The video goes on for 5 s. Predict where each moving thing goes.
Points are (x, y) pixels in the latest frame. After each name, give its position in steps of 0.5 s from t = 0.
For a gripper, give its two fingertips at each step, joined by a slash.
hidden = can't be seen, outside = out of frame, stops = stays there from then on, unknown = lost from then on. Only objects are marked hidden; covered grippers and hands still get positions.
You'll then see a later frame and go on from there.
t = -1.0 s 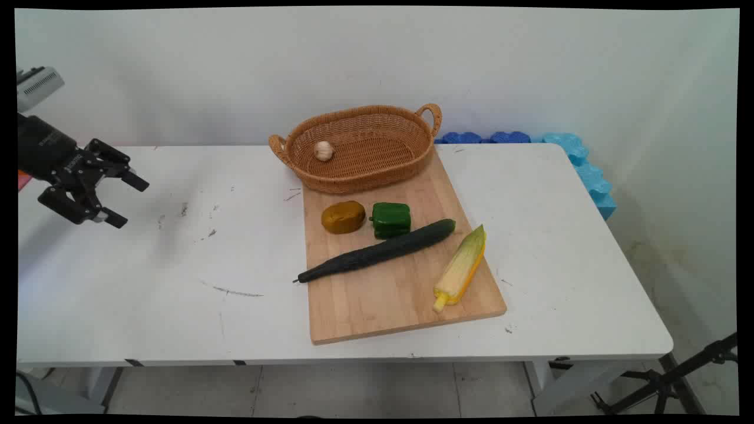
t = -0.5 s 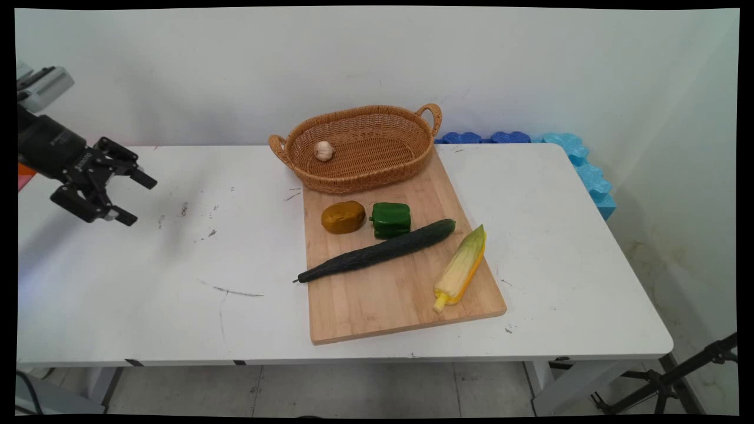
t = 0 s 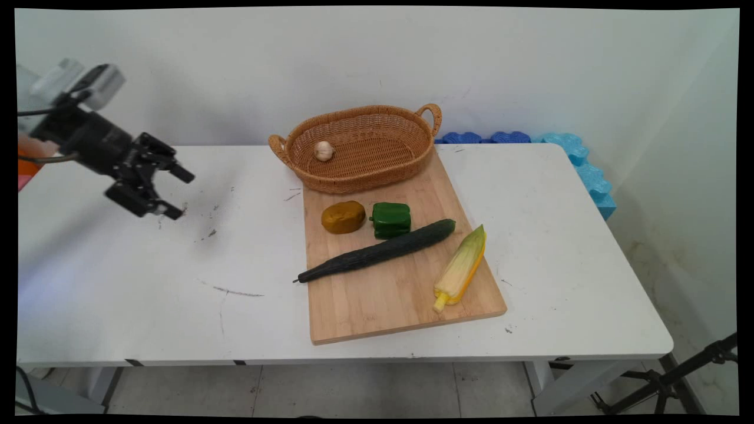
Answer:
brown kiwi fruit: (343, 217) (343, 217) (343, 217) (343, 217) (343, 217) (343, 217) (342, 217) (352, 202) (369, 164) (374, 133) (375, 122)
black two-finger gripper: (179, 216)/(192, 179) (241, 213)/(242, 177) (303, 216)/(295, 181) (334, 229)/(324, 195) (350, 234)/(337, 201) (354, 233)/(342, 202) (352, 228)/(344, 207) (363, 215)/(355, 193) (379, 175)/(371, 154) (384, 144)/(377, 125) (384, 132)/(377, 116)

